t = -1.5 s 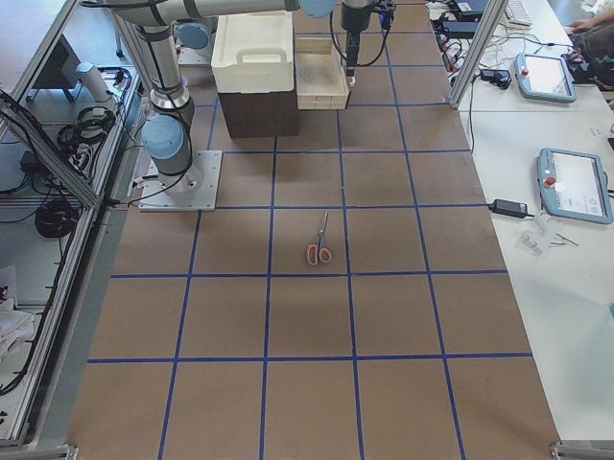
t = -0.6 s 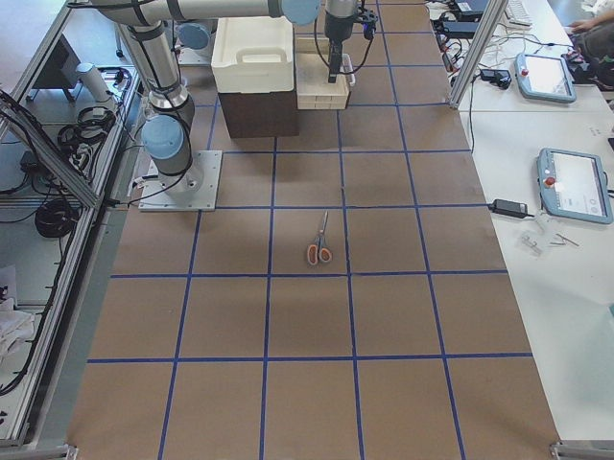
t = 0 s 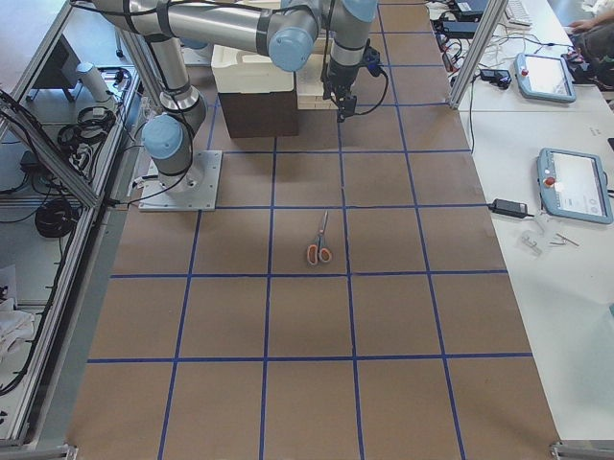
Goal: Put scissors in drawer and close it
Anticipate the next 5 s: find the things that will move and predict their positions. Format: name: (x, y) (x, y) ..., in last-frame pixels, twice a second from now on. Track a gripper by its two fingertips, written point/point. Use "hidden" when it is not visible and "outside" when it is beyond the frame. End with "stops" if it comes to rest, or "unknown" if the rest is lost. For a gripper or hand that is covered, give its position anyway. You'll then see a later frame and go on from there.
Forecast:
orange-handled scissors: (320, 241) (320, 241) (320, 241) (320, 241) (320, 241) (320, 241) (320, 241) (320, 241) (322, 239) (330, 228) (337, 217)
robot's right gripper: (327, 98)/(340, 120) (319, 159)/(344, 174) (322, 205)/(351, 210) (317, 226)/(345, 230) (312, 227)/(339, 230) (311, 230)/(338, 232) (306, 235)/(333, 238) (306, 237)/(332, 242) (314, 241)/(326, 243) (319, 241)/(329, 242) (329, 221)/(340, 222)

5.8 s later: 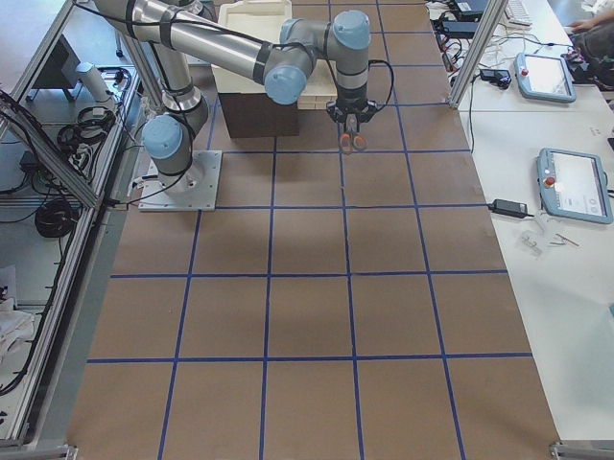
orange-handled scissors: (352, 129) (340, 93) (333, 71) (326, 65) (318, 68) (315, 75) stops
robot's left gripper: outside outside outside outside outside outside outside outside outside (352, 22)/(355, 35) (371, 43)/(374, 57)
robot's right gripper: (347, 129)/(357, 129) (333, 88)/(342, 87) (328, 71)/(336, 70) (320, 67)/(328, 66) (312, 70)/(320, 69) (309, 74)/(317, 74) (307, 74)/(320, 75) (320, 55)/(344, 57) (326, 53)/(352, 59) (331, 55)/(352, 67) (330, 56)/(339, 75)

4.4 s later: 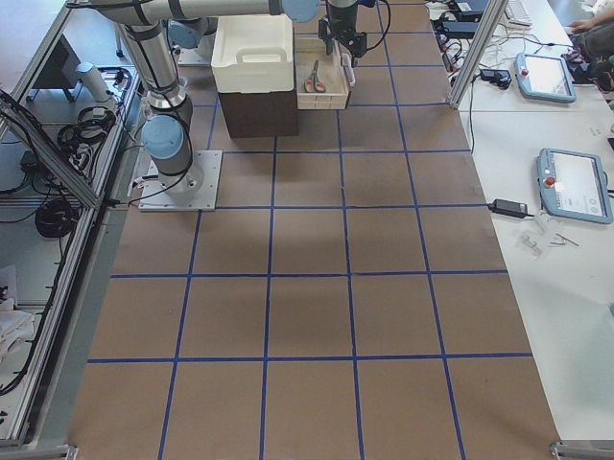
wooden drawer with white handle: (322, 73) (322, 73) (322, 73) (322, 73) (322, 73) (322, 73) (319, 73) (309, 73) (298, 73) (287, 73) (280, 73)
robot's left gripper: (349, 16)/(352, 28) (369, 40)/(372, 54) (371, 57)/(375, 72) (370, 73)/(374, 88) (360, 81)/(364, 96) (351, 83)/(356, 98) (344, 84)/(350, 99) (340, 81)/(345, 97) (333, 77)/(337, 93) (319, 70)/(323, 87) (304, 73)/(308, 90)
robot's right gripper: (331, 54)/(354, 66) (330, 56)/(341, 74) (331, 56)/(333, 76) (330, 57)/(333, 76) (328, 58)/(331, 77) stops

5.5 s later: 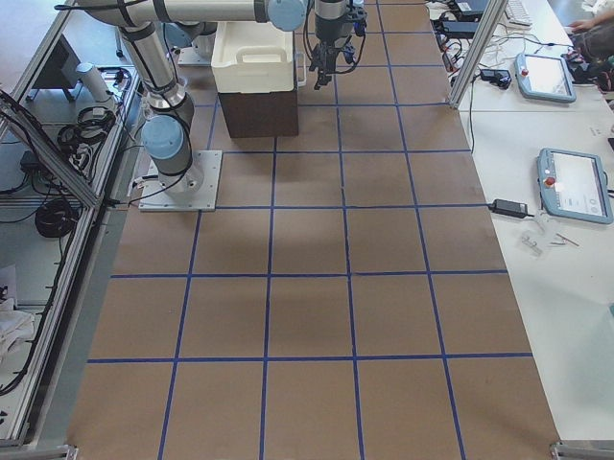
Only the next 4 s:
robot's left gripper: (310, 71)/(315, 88) (325, 55)/(329, 70) (324, 22)/(327, 36) (316, 4)/(318, 18) outside outside outside stops

